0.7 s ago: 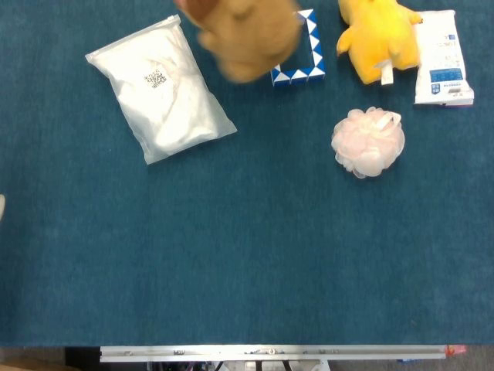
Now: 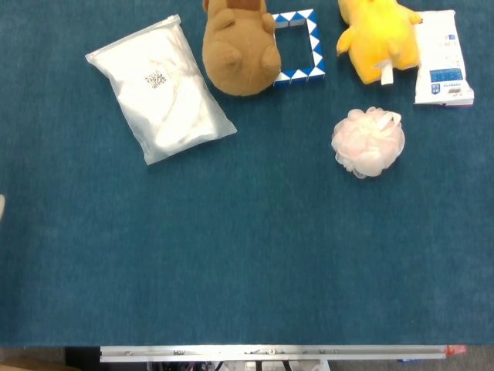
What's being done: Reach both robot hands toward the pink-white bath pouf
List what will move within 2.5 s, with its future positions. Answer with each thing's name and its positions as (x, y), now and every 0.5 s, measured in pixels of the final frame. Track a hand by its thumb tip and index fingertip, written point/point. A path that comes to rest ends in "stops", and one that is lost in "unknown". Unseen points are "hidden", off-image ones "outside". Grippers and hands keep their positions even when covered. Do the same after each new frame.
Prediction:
left robot hand: (2, 197)/(0, 202) (27, 188)/(19, 193) (30, 179)/(22, 185) (49, 175)/(39, 182) (78, 180)/(67, 188) (94, 184)/(82, 194)
right robot hand: outside outside outside (465, 192)/(464, 189) (399, 201)/(397, 197) (361, 206)/(359, 203)

